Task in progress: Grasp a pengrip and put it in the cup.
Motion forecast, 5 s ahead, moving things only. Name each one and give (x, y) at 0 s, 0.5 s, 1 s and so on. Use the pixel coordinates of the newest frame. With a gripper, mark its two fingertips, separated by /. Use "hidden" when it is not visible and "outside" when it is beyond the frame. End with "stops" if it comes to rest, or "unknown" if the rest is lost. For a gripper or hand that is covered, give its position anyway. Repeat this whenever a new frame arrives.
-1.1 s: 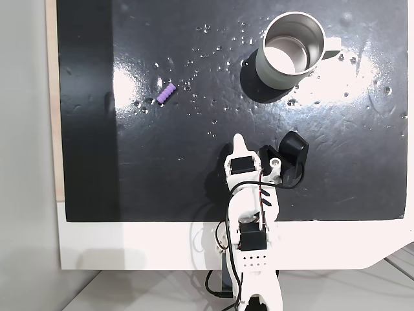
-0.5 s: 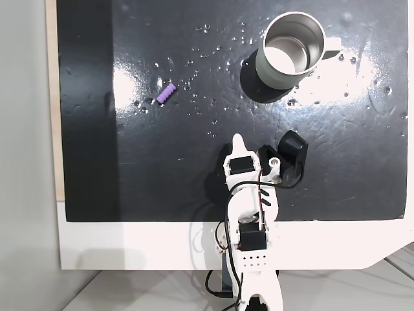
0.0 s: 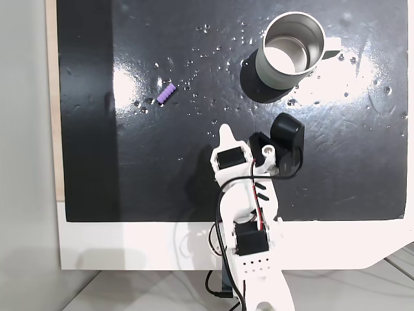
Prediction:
gripper: (228, 124)/(228, 124) (219, 80)/(219, 80) (200, 63)/(200, 63) (183, 69)/(183, 69) (181, 81)/(181, 81) (176, 88)/(169, 76) (169, 97)/(160, 85) (168, 100)/(167, 100) (166, 84)/(166, 84) (255, 57)/(255, 56) (316, 42)/(316, 41)

